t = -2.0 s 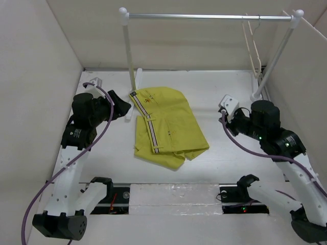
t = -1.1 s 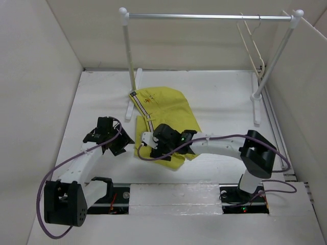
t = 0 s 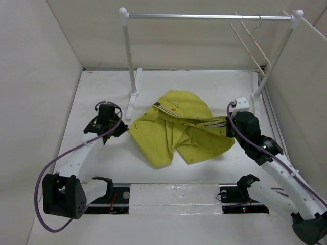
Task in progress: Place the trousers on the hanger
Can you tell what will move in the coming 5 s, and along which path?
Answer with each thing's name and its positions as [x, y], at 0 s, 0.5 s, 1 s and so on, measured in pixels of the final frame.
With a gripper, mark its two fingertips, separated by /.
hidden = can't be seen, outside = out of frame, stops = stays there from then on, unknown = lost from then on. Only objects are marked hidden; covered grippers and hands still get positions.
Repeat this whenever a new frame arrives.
yellow-green trousers: [182, 129] [184, 137] [187, 142] [188, 143] [187, 143] [174, 138] [169, 141] [184, 149] stops
robot's left gripper: [126, 129]/[127, 128] [85, 100]/[86, 99] [106, 141]/[115, 132] [107, 145]/[118, 133] [115, 147]/[120, 140] [94, 103]/[95, 102] [61, 84]/[63, 82] [95, 105]/[108, 98] [97, 132]/[104, 124] [98, 124]/[104, 115] [96, 118]/[97, 117]
robot's right gripper: [228, 123]/[228, 123] [250, 130]/[250, 130] [244, 138]/[260, 136] [182, 136]/[192, 123] [180, 128]/[183, 124] [191, 111]/[191, 111] [242, 111]/[242, 111] [240, 112]/[255, 110] [198, 124]/[204, 118] [136, 127]/[138, 113] [136, 126]/[136, 126]

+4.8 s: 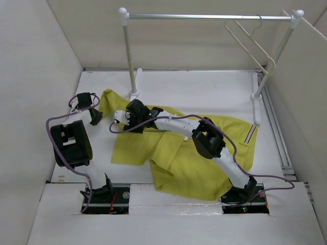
yellow-green trousers: [182, 151] [184, 152] [186, 152] [187, 152] [187, 152] [185, 148] [181, 144] [181, 146] [181, 147] [179, 146] [177, 144]
robot's left gripper: [98, 121]/[99, 119] [76, 100]/[77, 99] [84, 102]/[85, 101] [143, 120]/[153, 122] [146, 140]/[160, 142] [163, 137]/[164, 138] [89, 110]/[90, 97] [103, 97]/[109, 93] [120, 129]/[128, 128] [111, 119]/[113, 118] [78, 94]/[89, 87]
robot's right gripper: [134, 130]/[135, 122] [146, 121]/[146, 121] [158, 88]/[158, 88] [172, 98]/[181, 90] [184, 113]/[192, 103] [182, 112]/[190, 101] [184, 121]/[192, 110] [188, 123]/[188, 123] [186, 123]/[189, 118] [187, 125]/[190, 121] [194, 126]/[200, 119]

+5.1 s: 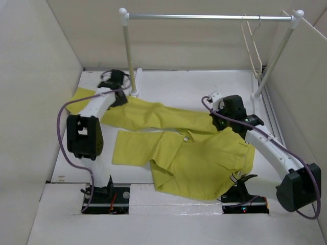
yellow-green trousers: [176, 143] [176, 143] [174, 143] [186, 131] [187, 132] [186, 132] [183, 132] [180, 132] [180, 132] [181, 133] [183, 133]
robot's left gripper: [109, 108]/[120, 104] [147, 138]/[160, 140] [152, 150]/[154, 150] [137, 136]/[148, 135] [110, 140]/[118, 132] [118, 148]/[122, 144] [89, 137]/[91, 134] [79, 150]/[84, 139] [82, 163]/[85, 152] [80, 152]/[81, 150] [49, 124]/[50, 122]
robot's right gripper: [213, 123]/[213, 123] [250, 132]/[265, 136] [249, 131]/[249, 131] [264, 101]/[276, 104] [231, 122]/[231, 122] [207, 144]/[211, 142] [206, 135]/[210, 133] [202, 137]/[206, 133] [201, 141]/[204, 137] [205, 145]/[211, 138] [210, 149]/[220, 143]

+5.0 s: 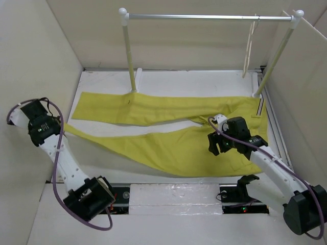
yellow-green trousers: [183, 133] [183, 135] [184, 134] [179, 129] [178, 127] [178, 127] [178, 126] [185, 128] [196, 131] [195, 133] [187, 120]
robot's left gripper: [53, 126]/[54, 125] [74, 112]/[75, 111] [94, 93]/[96, 92] [102, 92]/[103, 91] [104, 93]/[106, 92] [107, 94]/[109, 93] [104, 93]/[105, 92] [86, 79]/[88, 78] [77, 95]/[79, 94] [75, 113]/[76, 112] [65, 104]/[66, 103]
robot's right gripper: [209, 149]/[218, 143] [235, 143]/[244, 144] [258, 153]/[268, 159] [240, 149]/[248, 150] [237, 136]/[250, 140] [247, 152]/[256, 162] [249, 148]/[256, 156] [283, 139]/[283, 139] [299, 148]/[299, 148] [290, 129]/[290, 129] [286, 108]/[286, 108]

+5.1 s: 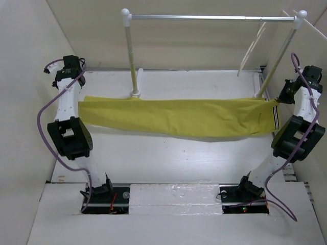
yellow-green trousers: [185, 117] [184, 116] [184, 116] [184, 116] [183, 118] [180, 124] [177, 131] [177, 131] [177, 132] [181, 133] [182, 134]
robot's left gripper: [66, 100]/[67, 99] [68, 102]/[82, 92] [77, 127]/[87, 117] [82, 130]/[91, 118] [85, 122]/[86, 121] [77, 135]/[78, 134] [74, 123]/[81, 115] [163, 128]/[164, 128] [155, 141]/[157, 141] [171, 140]/[173, 140] [193, 150]/[201, 150]
robot's right gripper: [280, 101]/[280, 101] [266, 95]/[280, 100] [236, 113]/[240, 113] [236, 140]/[248, 143] [241, 130]/[241, 130] [251, 140]/[251, 140] [244, 139]/[256, 141] [258, 139]/[269, 147] [266, 132]/[266, 132] [250, 108]/[250, 108] [196, 101]/[196, 101]

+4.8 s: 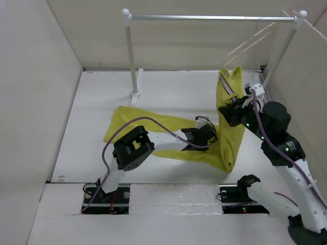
yellow-green trousers: [187, 135] [174, 133] [151, 138] [150, 138] [148, 139] stops
cream clothes hanger: [250, 43] [252, 42] [250, 43] [251, 46] [254, 46] [254, 46] [254, 47] [246, 48] [235, 65] [226, 86] [222, 95]
robot's left gripper: [202, 147]/[204, 147] [124, 118]/[137, 110] [88, 96]/[100, 84] [119, 119]/[132, 112] [106, 135]/[113, 124] [130, 98]/[132, 98] [161, 114]/[163, 113] [159, 115]/[165, 114] [173, 88]/[183, 87] [220, 90]/[232, 89] [224, 98]/[231, 96]
robot's right gripper: [219, 107]/[219, 107] [176, 95]/[176, 95] [107, 117]/[115, 108] [165, 133]/[165, 133] [193, 159]/[193, 159] [218, 78]/[218, 78] [258, 50]/[280, 40] [254, 59]/[255, 59] [259, 67]/[259, 66] [236, 110]/[237, 110] [234, 113]/[234, 113]

